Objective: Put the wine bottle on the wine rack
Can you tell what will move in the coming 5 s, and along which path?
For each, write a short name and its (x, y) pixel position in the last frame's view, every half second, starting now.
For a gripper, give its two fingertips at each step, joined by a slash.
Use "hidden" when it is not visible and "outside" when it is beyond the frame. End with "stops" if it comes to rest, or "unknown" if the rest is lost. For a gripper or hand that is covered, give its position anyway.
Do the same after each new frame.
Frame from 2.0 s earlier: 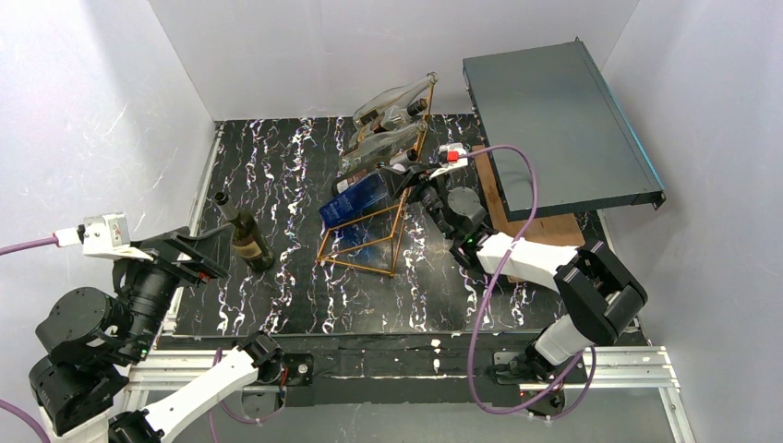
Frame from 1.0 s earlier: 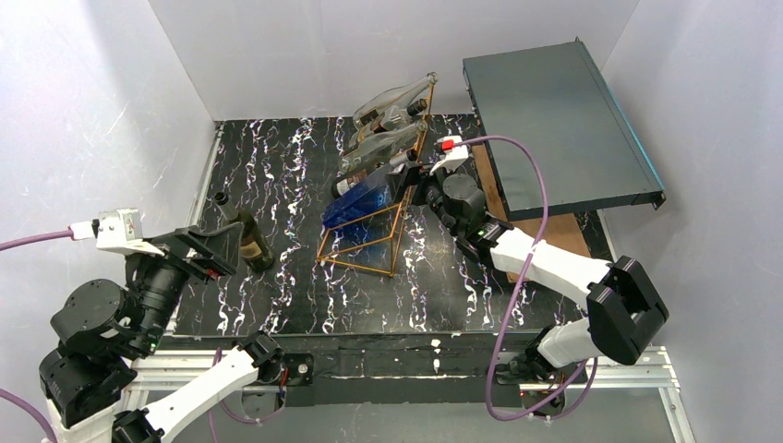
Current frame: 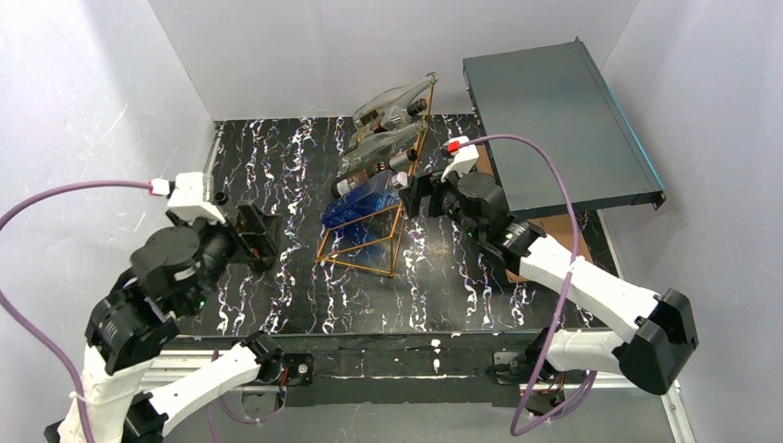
dark green wine bottle: (247, 237) (247, 237) (247, 237) (247, 237) (248, 237) (259, 235) (276, 228) (300, 215) (315, 216) (330, 216) (343, 220)
robot's left gripper: (237, 213)/(282, 213) (220, 196)/(269, 196) (189, 204)/(233, 190) (205, 205)/(240, 192) (214, 202)/(235, 195) (232, 198)/(242, 196) (261, 185)/(270, 185) (285, 175)/(294, 177) (310, 181)/(319, 185) (340, 188)/(348, 194) (358, 192)/(364, 199)
robot's right gripper: (401, 190)/(435, 181) (412, 191)/(446, 181) (417, 193)/(451, 182) (417, 194)/(451, 183) (417, 194)/(451, 183) (419, 194)/(454, 183) (424, 196)/(460, 185) stops

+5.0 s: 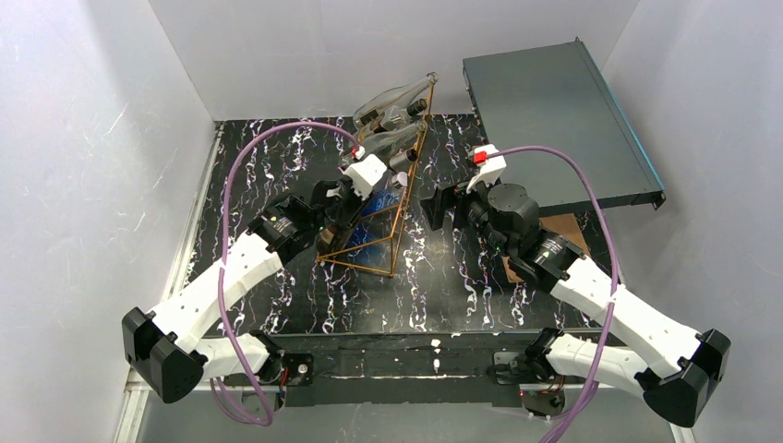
robot's left gripper: (355, 190)/(361, 197) (367, 191)/(373, 198) (374, 193)/(380, 201) (384, 204)/(391, 215) (386, 207)/(393, 220) (371, 208)/(389, 231) (360, 206)/(383, 234) (351, 210)/(375, 240) (289, 177)/(328, 206) (232, 176)/(277, 197) (166, 195)/(213, 207)
robot's right gripper: (423, 199)/(459, 189) (424, 203)/(459, 193) (423, 207)/(457, 196) (422, 209)/(456, 198) (413, 212)/(444, 203) (412, 212)/(444, 202) (412, 212)/(444, 202) (415, 215)/(447, 204) (431, 194)/(467, 182) (509, 171)/(551, 161) (578, 162)/(624, 165)

